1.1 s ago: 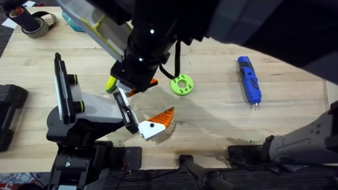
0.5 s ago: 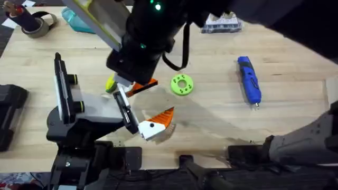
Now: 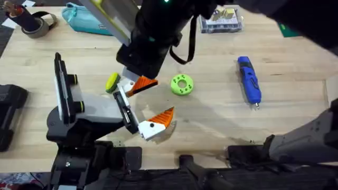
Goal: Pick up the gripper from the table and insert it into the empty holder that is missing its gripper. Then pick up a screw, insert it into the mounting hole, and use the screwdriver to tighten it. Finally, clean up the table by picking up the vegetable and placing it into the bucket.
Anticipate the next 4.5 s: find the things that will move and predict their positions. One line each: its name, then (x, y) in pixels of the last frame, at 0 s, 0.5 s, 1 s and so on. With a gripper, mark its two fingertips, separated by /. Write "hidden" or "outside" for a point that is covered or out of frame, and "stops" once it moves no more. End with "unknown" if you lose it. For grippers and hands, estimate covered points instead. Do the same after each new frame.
right gripper: (139, 72)/(143, 66) (136, 81)/(139, 75) (135, 85)/(138, 79) (135, 84)/(139, 79) (135, 85)/(139, 79) (135, 85)/(138, 80) (134, 86)/(137, 80) (133, 86)/(137, 80) (132, 84)/(136, 79) (131, 90)/(139, 72)

